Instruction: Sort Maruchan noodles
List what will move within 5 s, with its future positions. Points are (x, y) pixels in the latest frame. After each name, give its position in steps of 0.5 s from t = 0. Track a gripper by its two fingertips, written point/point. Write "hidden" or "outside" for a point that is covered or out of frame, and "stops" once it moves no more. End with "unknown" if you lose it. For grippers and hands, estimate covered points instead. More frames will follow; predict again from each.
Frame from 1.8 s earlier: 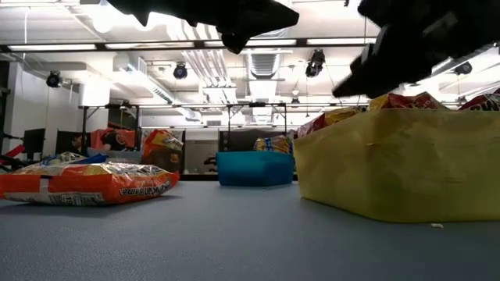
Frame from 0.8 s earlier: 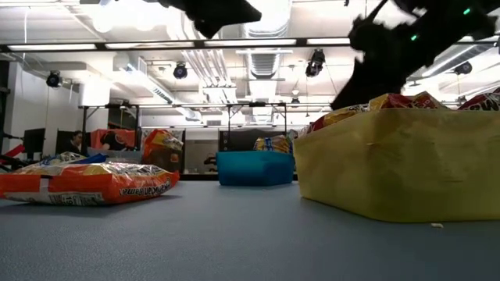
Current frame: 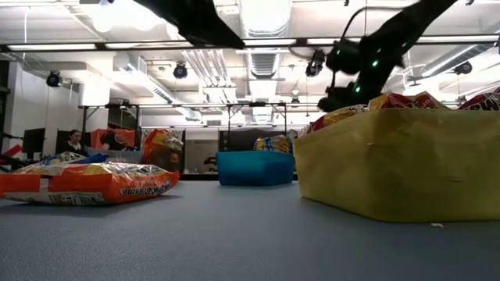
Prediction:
blue Maruchan noodle packet: hidden hidden hidden hidden hidden hidden hidden (290, 116) (279, 124) (268, 133) (267, 141)
robot's left gripper: (242, 46)/(242, 46) (248, 50)/(248, 50) (244, 53)/(244, 53) (246, 50)/(246, 50) (247, 50)/(247, 50) (246, 53)/(246, 53) (244, 48)/(244, 48) (231, 24)/(231, 24) (210, 20)/(210, 20) stops
robot's right gripper: (337, 142)/(337, 142) (333, 154)/(338, 155) (338, 152)/(354, 155) (336, 162)/(353, 170) (344, 167)/(350, 171) (339, 159)/(339, 159) (325, 126)/(325, 126) (295, 103)/(295, 103) (273, 113)/(273, 113) (269, 123)/(269, 123) (269, 133)/(269, 133)

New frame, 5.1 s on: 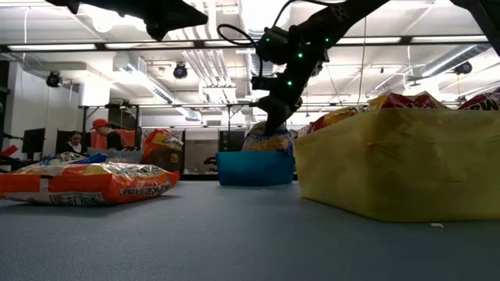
robot's left gripper: (206, 21)/(206, 21) (206, 21)/(206, 21) (206, 23)/(206, 23) (206, 24)/(206, 24) (208, 27)/(208, 27) (208, 26)/(208, 26) (208, 26)/(208, 26) (204, 39)/(204, 39) (173, 76)/(173, 76) (158, 106)/(156, 104) (164, 149)/(152, 137)
robot's right gripper: (268, 133)/(269, 133) (271, 130)/(275, 128) (279, 103)/(282, 103) (288, 131)/(288, 131) (285, 144)/(285, 144) (278, 151)/(278, 151) (277, 153)/(277, 153) (283, 131)/(283, 131) (288, 104)/(288, 104) (303, 93)/(303, 93) (311, 80)/(311, 80)

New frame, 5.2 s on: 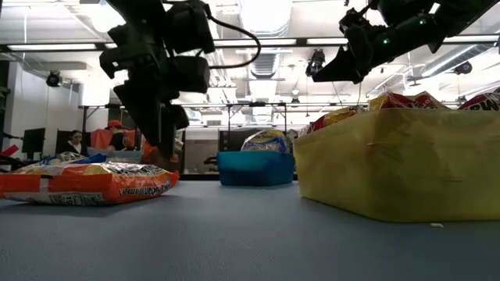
orange Maruchan noodle packet: (87, 184) (86, 184) (84, 184) (83, 183) (112, 175) (180, 163) (230, 179) stops
robot's left gripper: (167, 156)/(155, 144) (166, 179)/(156, 166) (167, 180)/(159, 167) (162, 186)/(154, 177) (179, 167)/(179, 167) (217, 134)/(217, 134) (217, 61)/(217, 61) (205, 86)/(205, 86) (209, 144)/(209, 144) (210, 168)/(210, 168) (194, 187)/(194, 187)
robot's right gripper: (313, 78)/(313, 78) (313, 80)/(313, 80) (313, 80)/(313, 80) (313, 80)/(313, 80) (313, 80)/(313, 80) (313, 80)/(313, 80) (313, 80)/(313, 80) (312, 80)/(312, 80) (296, 105)/(296, 105) (287, 145)/(288, 146) (265, 152)/(279, 162)

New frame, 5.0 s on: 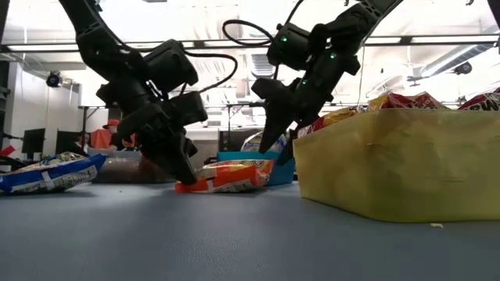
orange Maruchan noodle packet: (227, 176) (227, 176) (227, 172) (220, 172) (213, 168) (208, 165) (206, 165) (202, 166) (204, 151) (210, 126) (205, 105)
robot's left gripper: (194, 187)/(194, 187) (191, 190)/(191, 190) (194, 186)/(194, 186) (191, 166)/(191, 166) (198, 91)/(197, 89) (201, 109)/(195, 98) (194, 133)/(189, 124) (201, 146)/(195, 136) (208, 158)/(202, 149) (208, 145)/(206, 142) (213, 84)/(213, 81)
robot's right gripper: (265, 152)/(279, 162) (243, 164)/(266, 181) (229, 155)/(243, 172) (233, 160)/(239, 168) (231, 145)/(236, 152) (229, 140)/(232, 145) (229, 140)/(232, 144) (228, 140)/(230, 142) (228, 140)/(230, 142) (230, 109)/(232, 114) (262, 73)/(263, 81)

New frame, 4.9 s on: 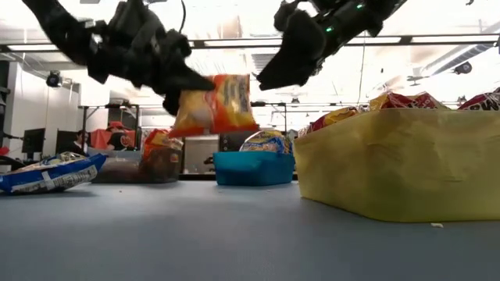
orange Maruchan noodle packet: (214, 105) (168, 104) (133, 108) (137, 132) (138, 140) (123, 146) (116, 149) (117, 150) (119, 152) (120, 151) (120, 158)
robot's left gripper: (215, 94)/(214, 91) (168, 77)/(170, 77) (133, 94)/(137, 95) (142, 117)/(145, 118) (139, 123)/(143, 123) (130, 107)/(140, 110) (133, 114)/(138, 115) (127, 141)/(127, 141) (139, 148)/(139, 148) (119, 130)/(119, 130) (113, 154)/(113, 154)
robot's right gripper: (257, 82)/(258, 90) (270, 59)/(272, 67) (272, 64)/(274, 72) stops

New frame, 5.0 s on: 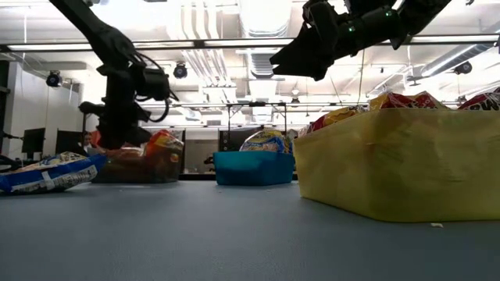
blue Maruchan noodle packet: (52, 174) (52, 174) (52, 174) (52, 174) (52, 174) (52, 174) (52, 177) (50, 176) (49, 177) (60, 177) (101, 175)
robot's left gripper: (113, 154)/(113, 154) (114, 140)/(114, 140) (133, 121)/(133, 121) (92, 129)/(93, 129) (79, 144)/(78, 141) (74, 153)/(76, 151) (64, 166)/(66, 166) (70, 168)/(70, 168) (76, 144)/(76, 144) (62, 169)/(62, 169) (151, 124)/(151, 124)
robot's right gripper: (272, 62)/(274, 71) (272, 62)/(274, 71) (272, 62)/(274, 71) (273, 65)/(275, 74) (275, 70)/(277, 78) stops

